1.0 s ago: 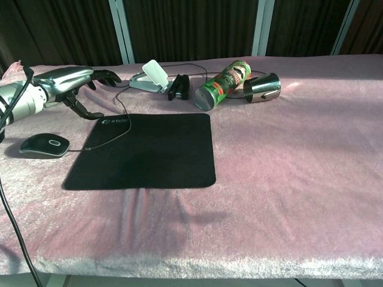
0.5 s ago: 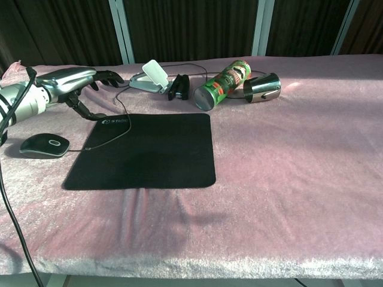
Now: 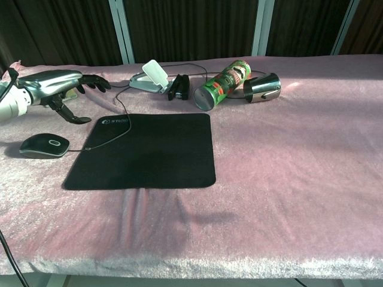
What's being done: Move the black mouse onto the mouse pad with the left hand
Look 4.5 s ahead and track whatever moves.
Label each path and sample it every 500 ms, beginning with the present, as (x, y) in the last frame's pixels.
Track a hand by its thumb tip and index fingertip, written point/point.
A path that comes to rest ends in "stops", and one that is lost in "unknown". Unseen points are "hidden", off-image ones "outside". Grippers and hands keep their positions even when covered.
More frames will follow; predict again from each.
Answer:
black wired mouse: (45, 146) (45, 146) (45, 146) (46, 145) (46, 145) (50, 141) (92, 138) (151, 147) (144, 147) (143, 147)
five-fingered robot hand: (90, 120)/(110, 88) (45, 130)/(69, 94) (34, 149)/(60, 107) (26, 157)/(57, 115) (32, 157)/(57, 125) (39, 152)/(53, 130) (77, 153)/(94, 126) (135, 161)/(151, 130) (128, 161)/(150, 122) (84, 152)/(111, 105)

